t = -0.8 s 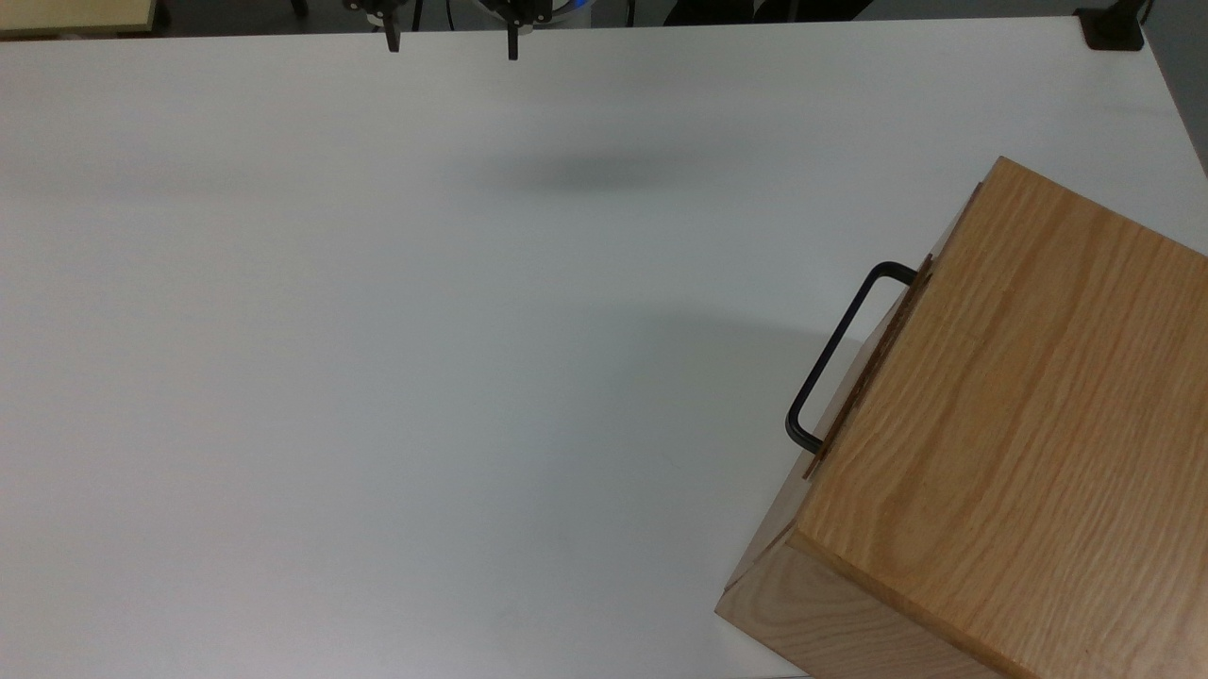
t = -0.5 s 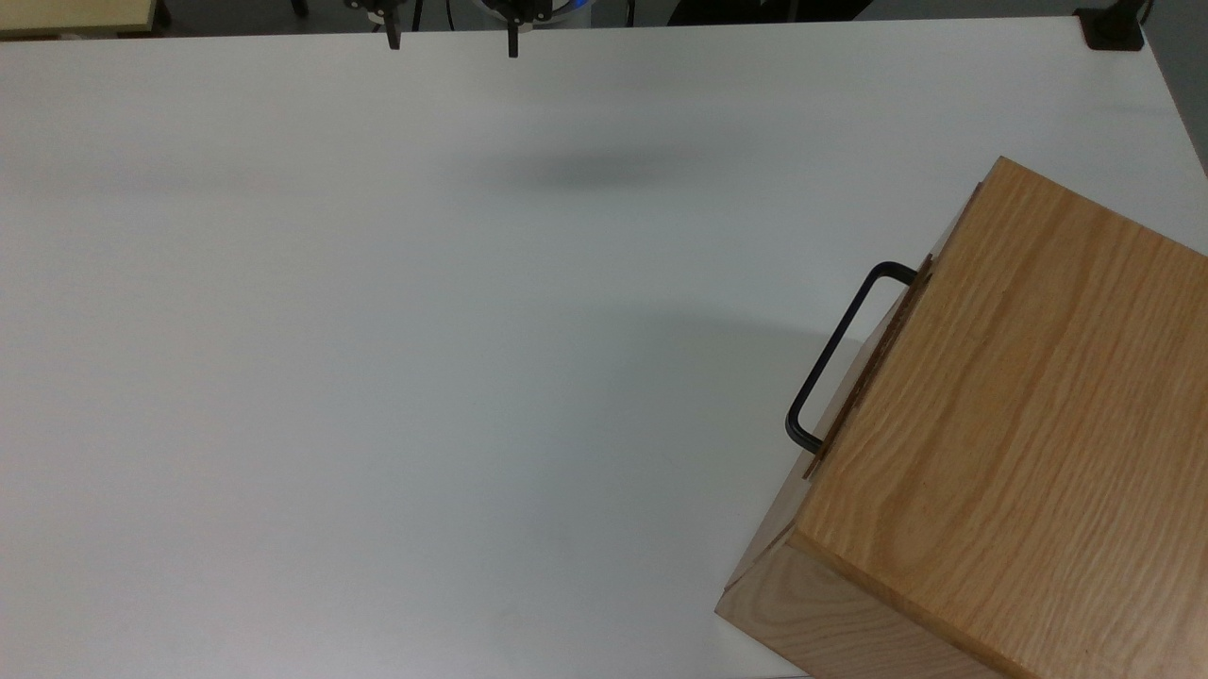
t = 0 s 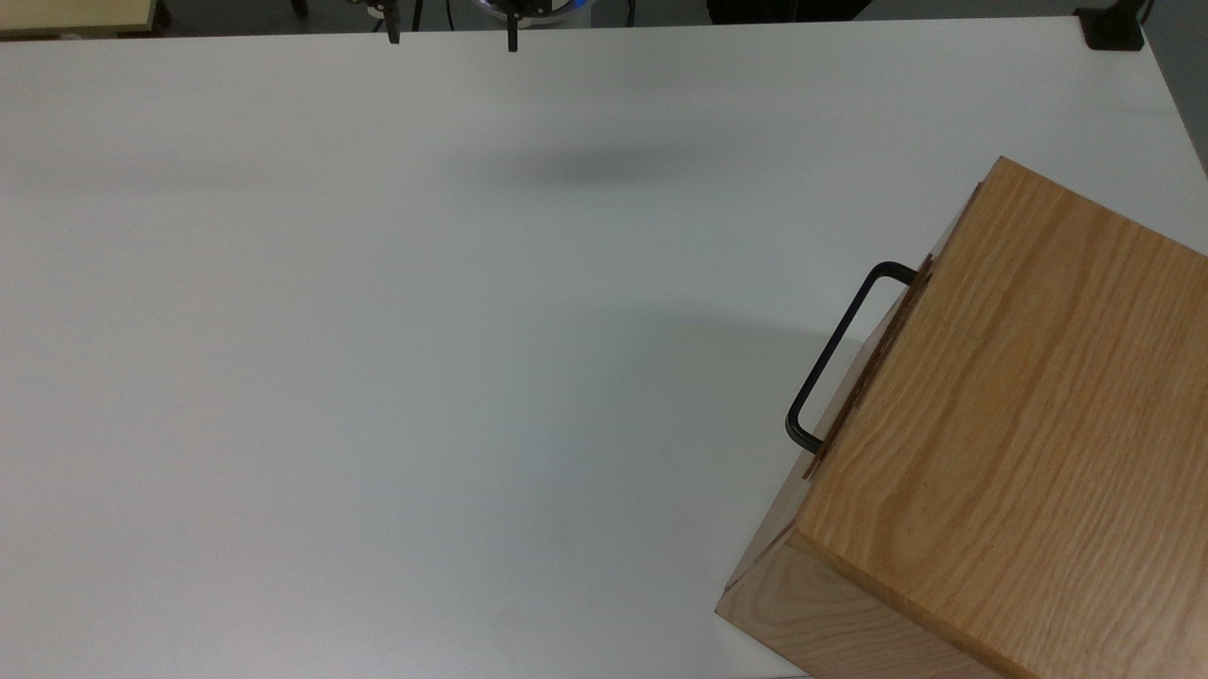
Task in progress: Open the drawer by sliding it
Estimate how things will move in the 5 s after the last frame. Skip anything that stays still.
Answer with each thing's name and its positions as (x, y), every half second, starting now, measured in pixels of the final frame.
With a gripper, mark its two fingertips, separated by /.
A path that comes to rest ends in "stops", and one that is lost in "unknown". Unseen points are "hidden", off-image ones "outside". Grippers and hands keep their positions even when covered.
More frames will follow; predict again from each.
wooden drawer with black handle: (1050, 470) (1050, 470) (1050, 470) (1050, 470) (1050, 470) (1050, 470) (1050, 470) (1050, 470) (1050, 470) (1050, 470) (1015, 451)
gripper: (401, 37)/(508, 45) (405, 31)/(512, 39) (480, 136)/(583, 153) (616, 244)/(711, 262) (733, 290)/(826, 305) (791, 326)/(867, 336) (838, 332)/(878, 336) (842, 340)/(864, 342) (825, 346)/(846, 347) (836, 345)/(856, 345) (826, 340)/(844, 340)

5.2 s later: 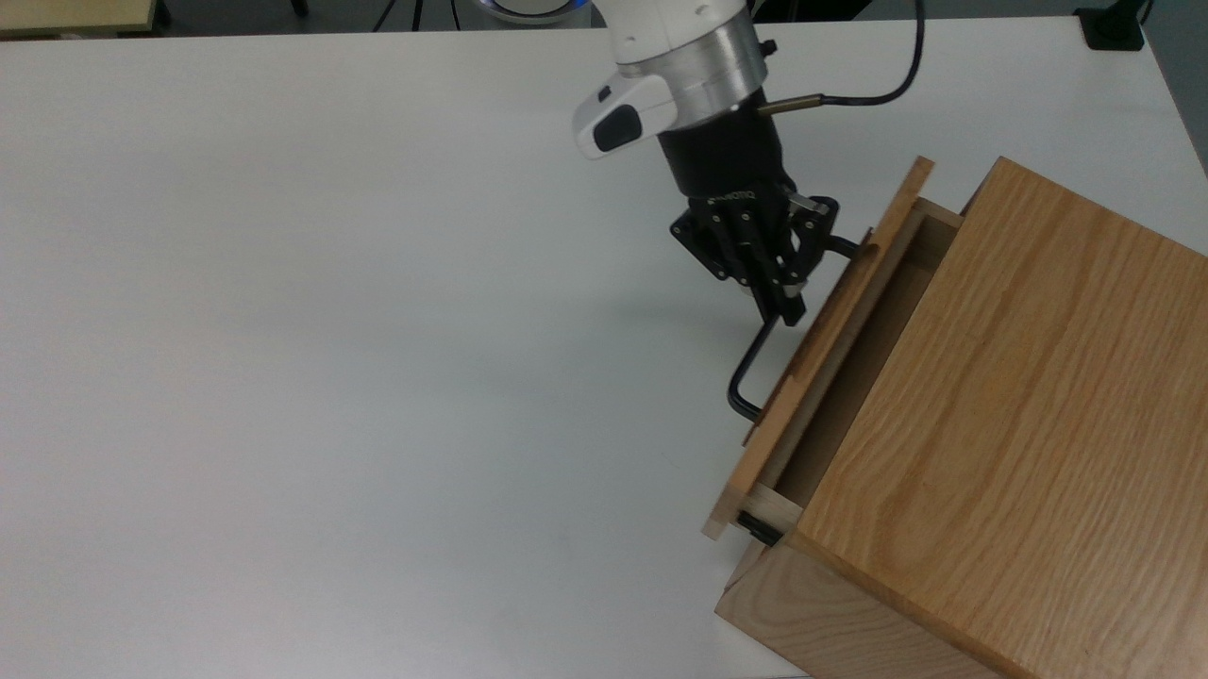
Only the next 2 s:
wooden drawer with black handle: (987, 436) (884, 380) (784, 326) (742, 300) (742, 300)
gripper: (781, 319)/(798, 320) (682, 269)/(696, 271) (591, 225)/(603, 228) (516, 203)/(551, 211) (435, 117)/(515, 132)

